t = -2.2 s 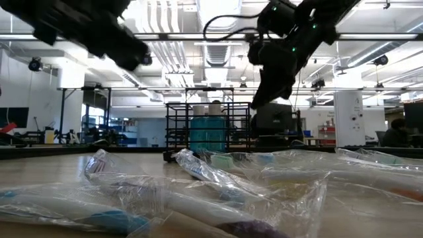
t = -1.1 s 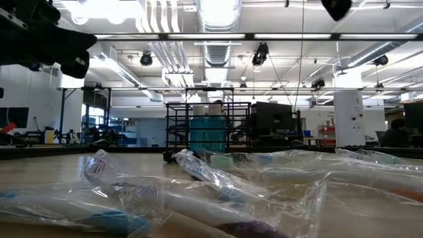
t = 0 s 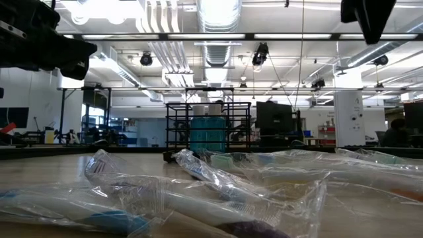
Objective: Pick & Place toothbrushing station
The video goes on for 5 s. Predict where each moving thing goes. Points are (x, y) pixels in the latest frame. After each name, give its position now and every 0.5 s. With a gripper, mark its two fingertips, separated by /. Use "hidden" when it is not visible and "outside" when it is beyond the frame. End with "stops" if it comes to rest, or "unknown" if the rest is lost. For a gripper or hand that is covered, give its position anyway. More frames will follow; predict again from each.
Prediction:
green toothbrush in clear wrapper: (391, 159) (391, 159) (391, 159) (392, 159) (394, 160) (385, 141) (341, 70) (290, 8) (293, 11) (314, 19) (321, 33)
robot's left gripper: (91, 51)/(90, 51) (90, 58)/(89, 57) (90, 58)/(89, 58) (90, 59)/(89, 59) (90, 60)/(89, 59) (90, 60)/(89, 59) (90, 59)/(89, 59) (91, 58)/(90, 57) (91, 57)/(90, 57) (93, 58)/(92, 58) (94, 59)/(94, 58)
robot's right gripper: (381, 32)/(377, 44) (395, 84)/(393, 92) (413, 137)/(416, 140) outside outside (413, 173)/(413, 173) (311, 54)/(311, 54) outside outside outside (327, 22)/(327, 22)

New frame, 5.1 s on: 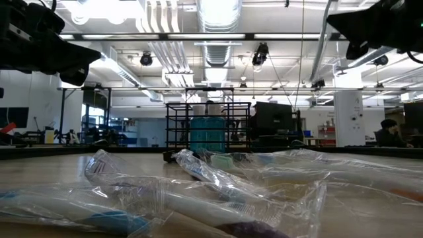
green toothbrush in clear wrapper: (323, 36) (286, 36) (250, 36) (238, 52) (236, 79) (234, 100) (234, 107) stops
robot's right gripper: (328, 16)/(328, 16) outside (239, 19)/(239, 19) (240, 41)/(240, 41) (234, 70)/(234, 70) (232, 89)/(232, 89) (232, 98)/(232, 98) (229, 84)/(230, 87) (236, 32)/(236, 38) outside (304, 3)/(304, 3)

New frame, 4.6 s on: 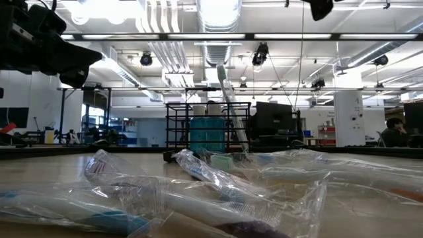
blue toothbrush in clear wrapper: (63, 210) (63, 210) (63, 210) (63, 210) (63, 210) (63, 210) (62, 209) (56, 180) (58, 64) (115, 45) (172, 27)
robot's left gripper: (96, 61)/(95, 60) (96, 60)/(95, 60) (96, 59)/(95, 59) (105, 52)/(104, 51) (27, 75)/outside outside outside outside (42, 43)/(41, 43) (136, 16)/(136, 16) (178, 23)/(178, 23)
robot's right gripper: outside (308, 5)/(308, 5) (320, 32)/(320, 32) (321, 37)/(321, 37) (323, 38)/(323, 38) (322, 37)/(322, 37) (322, 31)/(322, 31) (323, 30)/(322, 31) (322, 27)/(322, 27) (312, 6)/(312, 6) (268, 4)/(268, 12)

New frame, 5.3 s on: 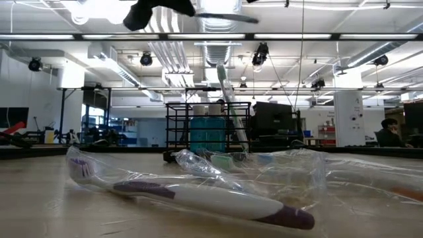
blue toothbrush in clear wrapper: (206, 15) (211, 9) (212, 11) (214, 12) hidden hidden hidden hidden hidden (223, 1) (223, 1)
robot's left gripper: (191, 10)/(191, 10) (197, 3)/(197, 3) (198, 8)/(198, 8) (199, 6)/(199, 6) outside outside outside (144, 4)/(144, 4) outside outside outside
robot's right gripper: outside/(247, 1) (240, 9)/(241, 20) outside/(237, 14) (234, 23)/(234, 27) (239, 12)/(239, 12) outside outside outside outside outside outside

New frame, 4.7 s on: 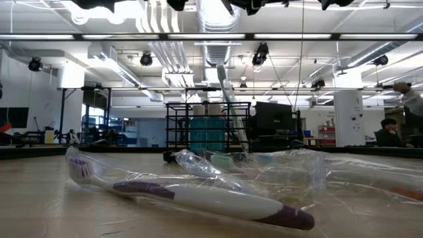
blue toothbrush in clear wrapper: (223, 1) (223, 1) (223, 1) hidden (152, 16) (147, 29) (132, 45) (118, 41) (126, 22) (160, 40) (176, 56)
robot's left gripper: outside outside outside outside outside (154, 14)/(154, 14) (142, 31)/(141, 31) (120, 30)/(119, 29) (131, 7)/(131, 6) (172, 36)/(172, 36) (190, 57)/(189, 57)
robot's right gripper: outside outside outside outside outside (345, 4)/(345, 4) (341, 19)/(341, 19) (341, 19)/(341, 19) (336, 25)/(336, 25) (336, 27)/(336, 28) (335, 30)/(335, 30)

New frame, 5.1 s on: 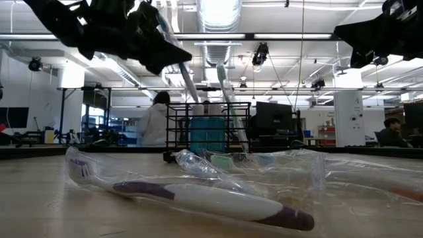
blue toothbrush in clear wrapper: (178, 58) (175, 66) (179, 90) (180, 102) stops
robot's left gripper: (190, 51)/(190, 51) (188, 66)/(187, 65) (193, 94)/(193, 94) (194, 101)/(193, 100) (195, 99)/(192, 94) (183, 56)/(180, 48) (138, 35)/(132, 27) (112, 48)/(112, 48) (108, 64)/(108, 64) (107, 79)/(106, 78) (109, 77)/(109, 76)
robot's right gripper: (335, 30)/(335, 30) (335, 31)/(335, 31) (335, 31)/(335, 31) (335, 31)/(335, 31) (335, 31)/(335, 31) (335, 31)/(335, 31) (335, 31)/(335, 31) (334, 34)/(334, 34) (332, 39)/(332, 39) (330, 37)/(330, 37) (320, 22)/(320, 22)

